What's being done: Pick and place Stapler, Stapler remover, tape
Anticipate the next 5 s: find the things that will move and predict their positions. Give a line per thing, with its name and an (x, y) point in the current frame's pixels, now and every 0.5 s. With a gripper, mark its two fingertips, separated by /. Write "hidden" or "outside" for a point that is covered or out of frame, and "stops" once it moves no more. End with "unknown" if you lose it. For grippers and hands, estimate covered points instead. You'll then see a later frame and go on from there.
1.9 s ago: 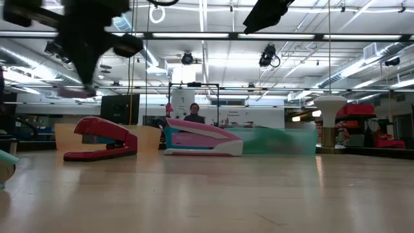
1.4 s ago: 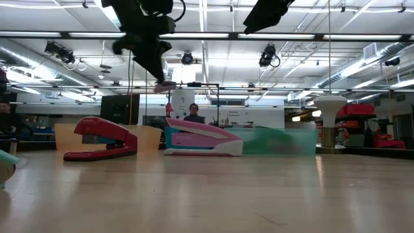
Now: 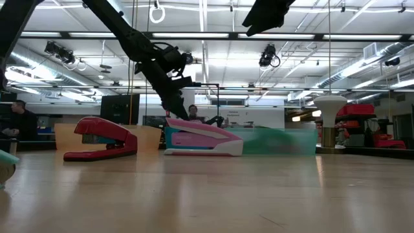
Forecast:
pink and white stapler: (202, 138) (202, 138) (202, 138) (202, 138) (202, 138) (202, 138) (202, 138) (202, 138) (203, 134) (206, 111) (179, 92)
robot's left gripper: (189, 119)/(189, 119) (189, 119)/(189, 121) (198, 88)/(198, 89) (206, 77)/(204, 76) (201, 90)/(196, 85) (191, 109)/(184, 106) (185, 127)/(180, 127) (185, 131)/(182, 131) (184, 131)/(182, 131) (185, 103)/(184, 101) (157, 82)/(158, 81)

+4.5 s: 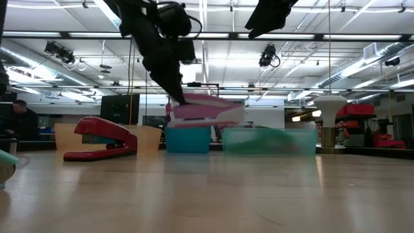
pink and white stapler: (206, 111) (179, 92) (143, 99) (131, 104) (132, 120) (135, 131) (134, 135) stops
robot's left gripper: (185, 103)/(184, 101) (157, 82)/(158, 81) (125, 88)/(129, 88) (118, 92)/(126, 92) (124, 110)/(132, 111) (130, 118)/(138, 118) (129, 118)/(141, 119) (131, 106)/(144, 105) (139, 78)/(149, 71) (134, 66)/(146, 55) (117, 84)/(134, 76)

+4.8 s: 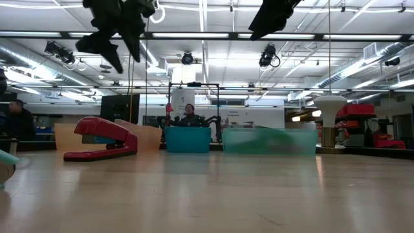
red stapler: (102, 139) (102, 139) (102, 139) (102, 139) (102, 139) (100, 139) (102, 136) (114, 125) (125, 104) (120, 97) (110, 96)
robot's left gripper: (123, 72)/(139, 61) (113, 100)/(131, 96) (111, 126)/(134, 128) (114, 139)/(141, 141) (116, 146)/(139, 148) (120, 146)/(137, 147) (124, 138)/(140, 138) (129, 114)/(144, 111) (131, 87)/(145, 82) (118, 79)/(132, 74) (103, 78)/(116, 76)

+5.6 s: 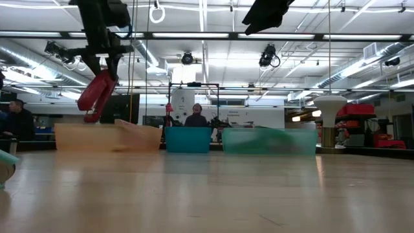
pink and white stapler: (134, 135) (129, 135) (125, 135) stops
red stapler: (98, 95) (98, 113) (98, 128) (99, 128) (97, 125) (94, 123) (92, 131) (94, 138) stops
translucent orange bin: (107, 138) (103, 138) (99, 138) stops
robot's left gripper: (104, 80)/(115, 79) (113, 103)/(123, 103) (114, 121)/(125, 122) (115, 121)/(124, 122) (116, 115)/(125, 116) (113, 115)/(120, 116) (113, 124)/(120, 125) (114, 129)/(124, 130) (113, 112)/(124, 112) (124, 80)/(131, 74) (113, 57)/(112, 39)

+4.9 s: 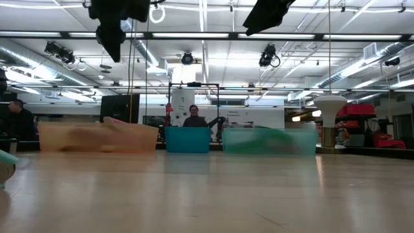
robot's left gripper: (118, 61)/(118, 44) (101, 45)/(94, 20) (58, 47)/(18, 11) outside outside outside outside (16, 104)/outside (64, 79)/(27, 61) (56, 72)/(31, 46) outside
robot's right gripper: (244, 27)/(246, 34) (244, 26)/(246, 33) (243, 26)/(246, 33) (243, 24)/(245, 32) (244, 21)/(244, 31) (248, 26)/(248, 35) (253, 23)/(252, 32) (258, 12)/(254, 21) outside outside outside

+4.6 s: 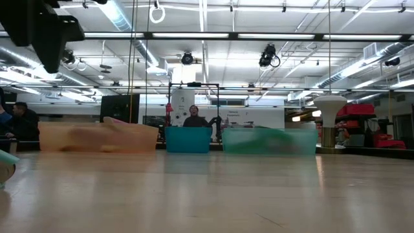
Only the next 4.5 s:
mint green stapler: (6, 168) (6, 168) (6, 168) (6, 168) (6, 168) (6, 168) (6, 168) (6, 168) (10, 166) (17, 162)
robot's left gripper: (51, 71)/(23, 45) outside outside outside outside outside outside outside outside outside

